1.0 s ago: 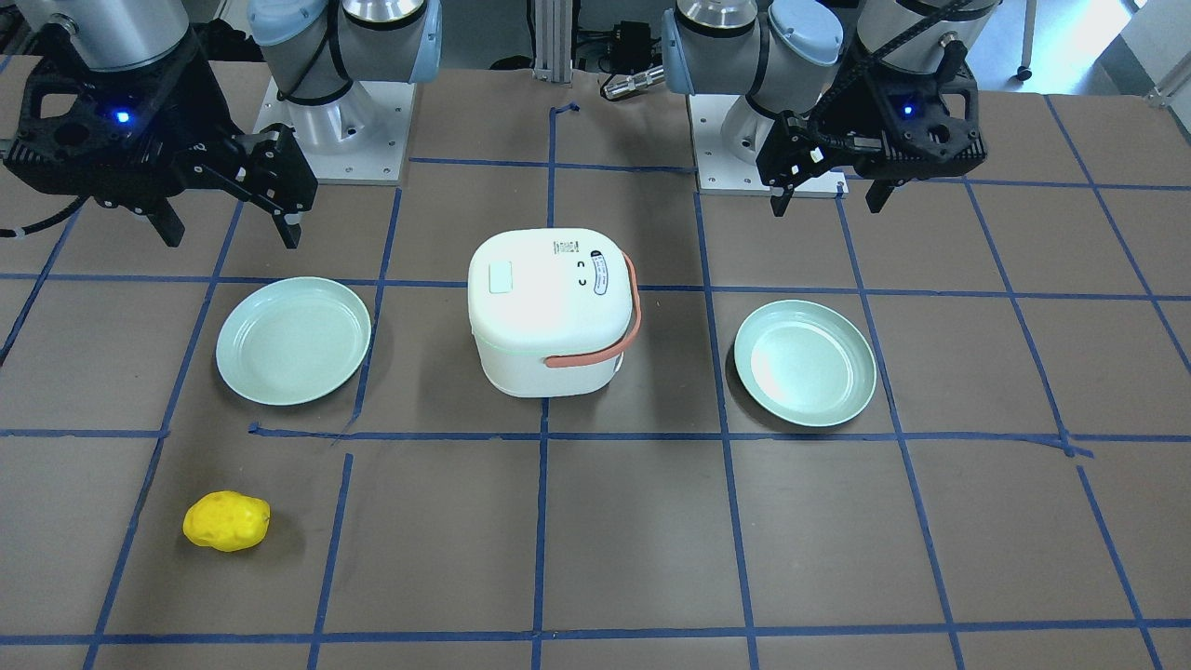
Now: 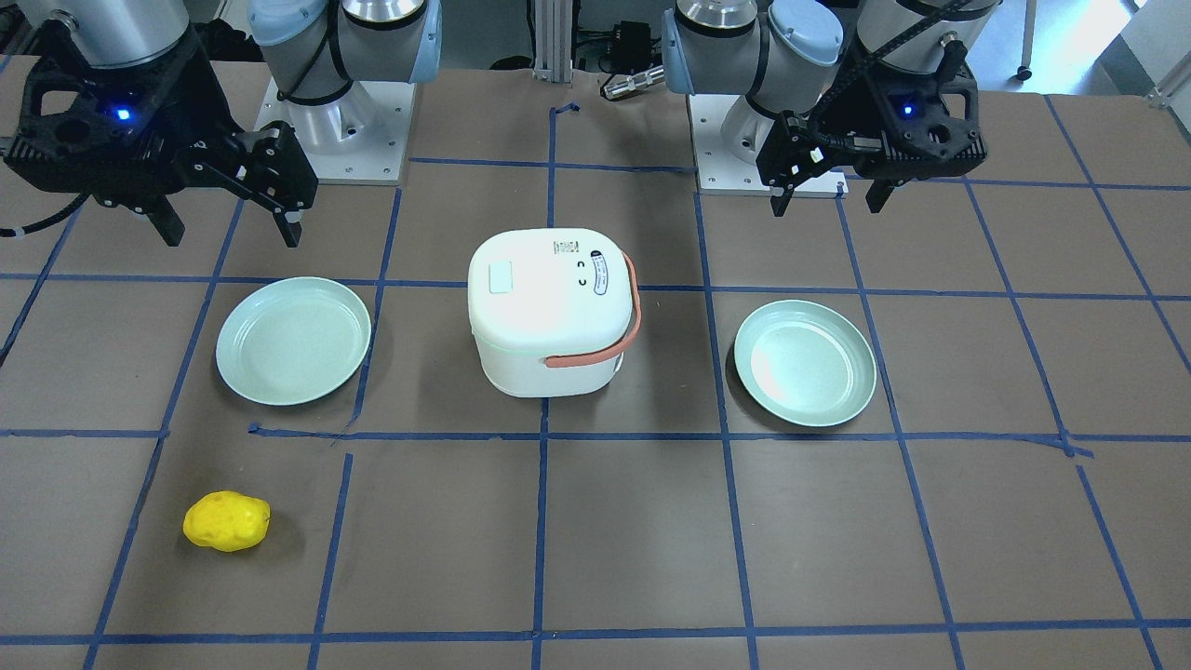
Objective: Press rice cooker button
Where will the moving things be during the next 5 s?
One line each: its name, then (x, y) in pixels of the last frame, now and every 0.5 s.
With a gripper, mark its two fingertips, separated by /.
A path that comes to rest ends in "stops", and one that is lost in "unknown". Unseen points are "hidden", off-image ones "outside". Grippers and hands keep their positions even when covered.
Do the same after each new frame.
robot's right gripper: (290, 241)/(181, 237) (289, 240)/(180, 236) (293, 240)/(185, 237) (330, 246)/(260, 245) (379, 241)/(379, 241) (444, 240)/(444, 240) (490, 256)/(490, 256) (496, 271)/(496, 271) stops

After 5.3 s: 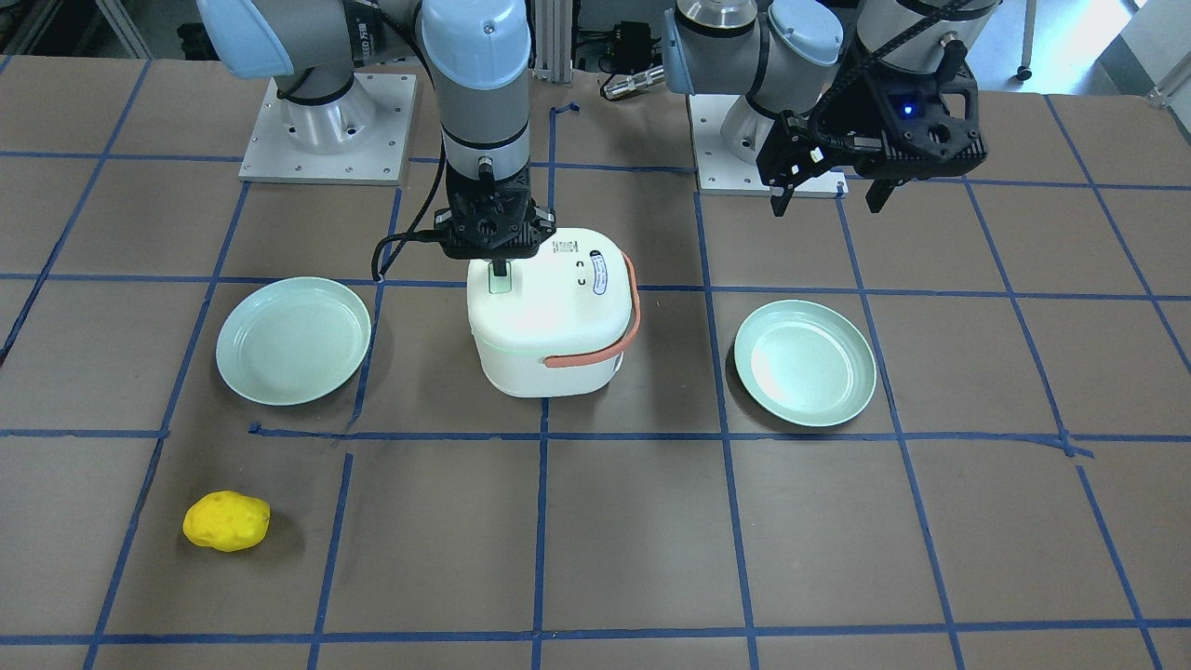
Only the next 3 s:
robot's right gripper: (496, 272)/(496, 272) (497, 274)/(495, 274) (505, 271)/(446, 269) (420, 272)/(320, 265) (357, 273)/(251, 262) (352, 264)/(247, 253) (352, 262)/(247, 250)

